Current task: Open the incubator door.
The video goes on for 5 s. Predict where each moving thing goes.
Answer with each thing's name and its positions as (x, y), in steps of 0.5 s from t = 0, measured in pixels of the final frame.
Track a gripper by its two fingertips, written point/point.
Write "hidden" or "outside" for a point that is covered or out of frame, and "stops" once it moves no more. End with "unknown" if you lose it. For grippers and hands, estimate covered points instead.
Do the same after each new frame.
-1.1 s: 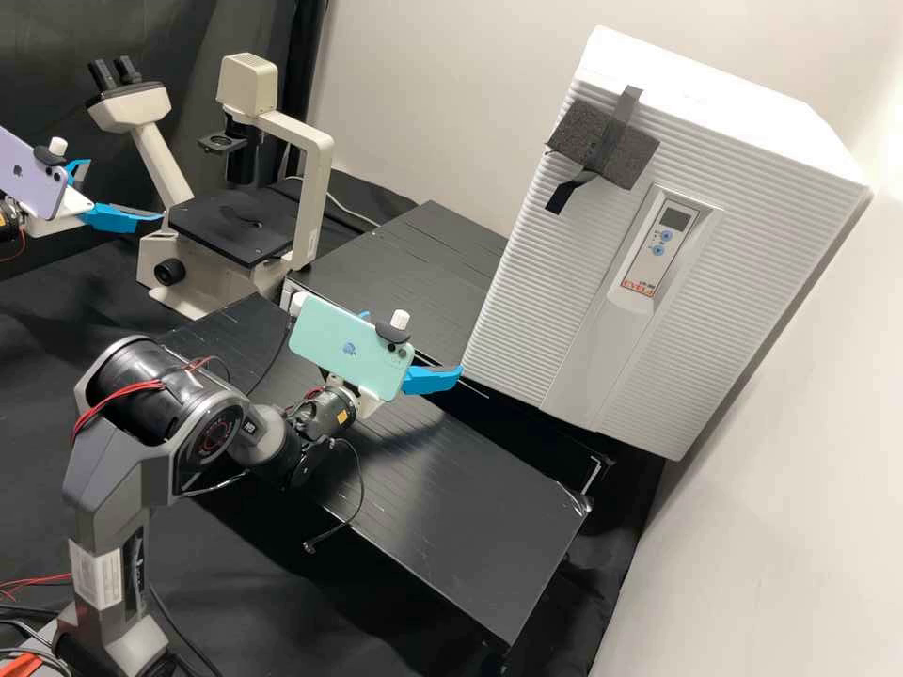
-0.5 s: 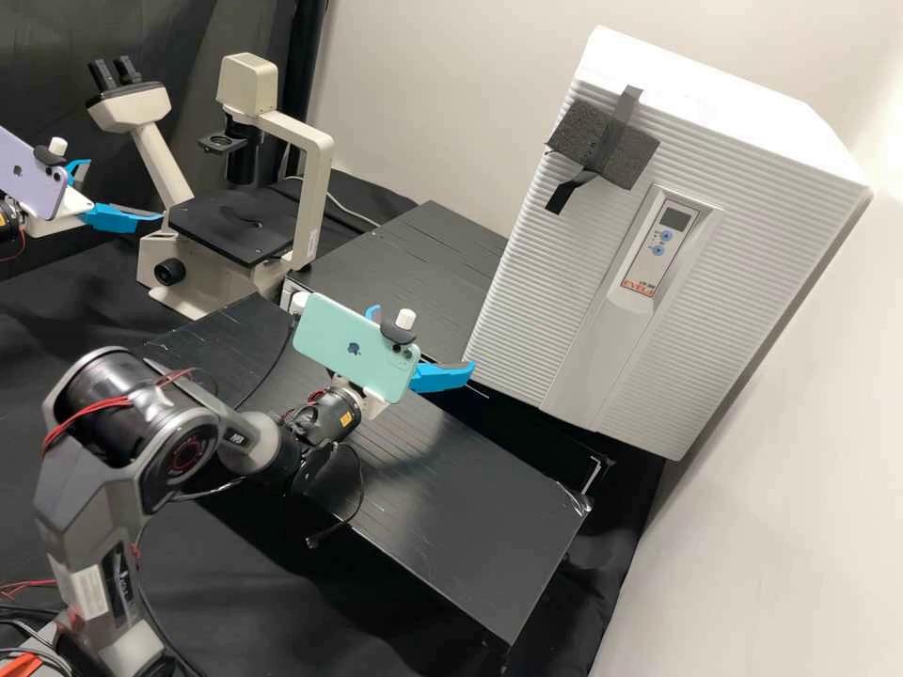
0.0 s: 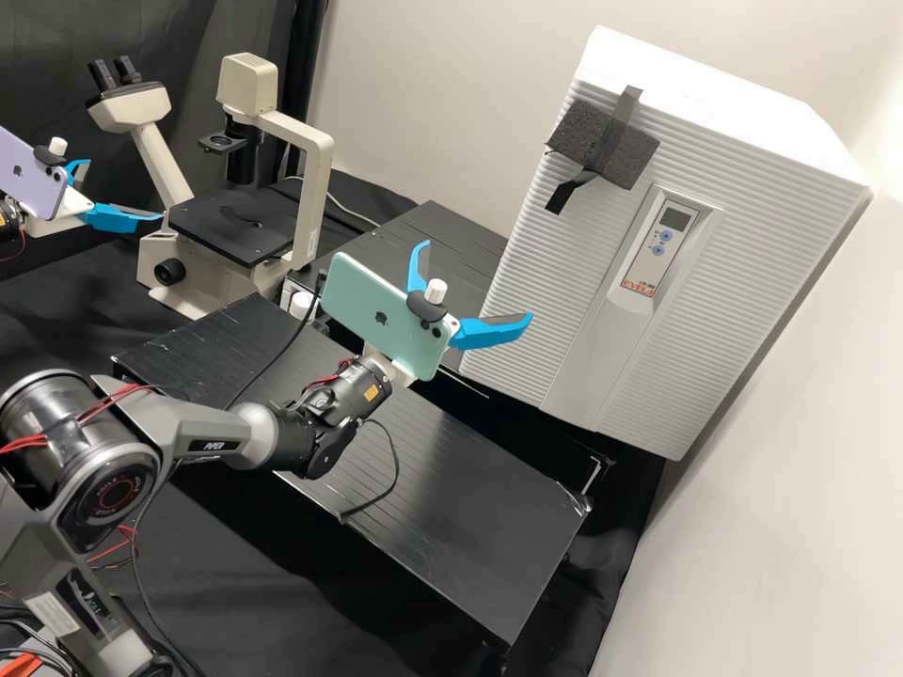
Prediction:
white ribbed incubator door: (653, 271) (653, 271) (653, 271) (653, 271) (653, 271) (653, 271) (653, 271) (653, 271) (653, 271) (665, 295) (676, 319)
robot's right gripper: (525, 324)/(421, 249) (560, 283)/(462, 201) (570, 300)/(483, 219) (559, 285)/(506, 237) (560, 286)/(508, 237) (559, 289)/(506, 241) (558, 290)/(505, 243) (558, 290)/(505, 243) (561, 295)/(507, 249) (554, 319)/(498, 267) (543, 349)/(490, 279)

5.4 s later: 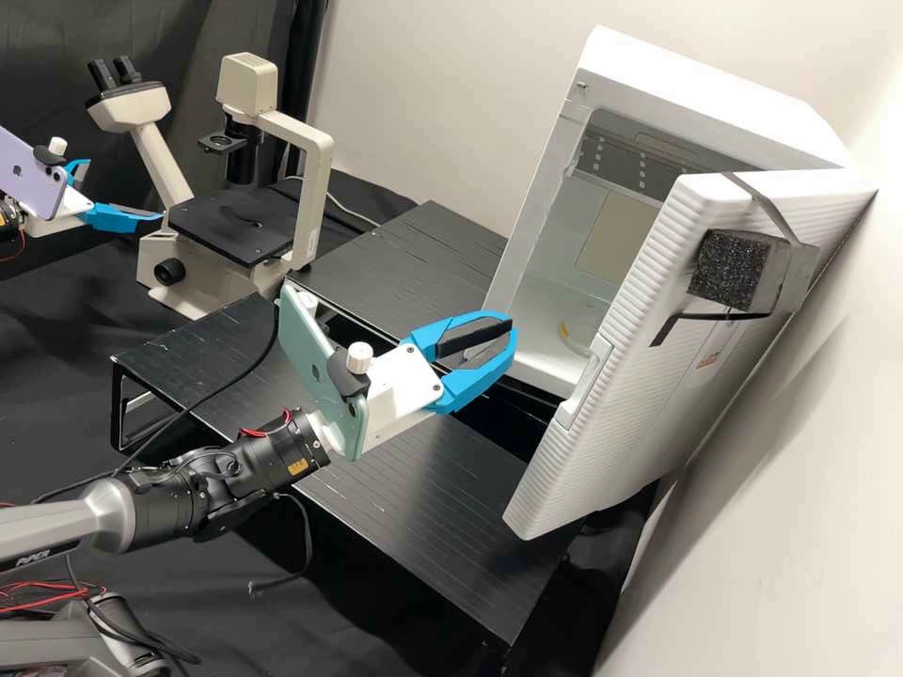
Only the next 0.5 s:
robot's right gripper: (524, 375)/(469, 302) (515, 394)/(422, 299)

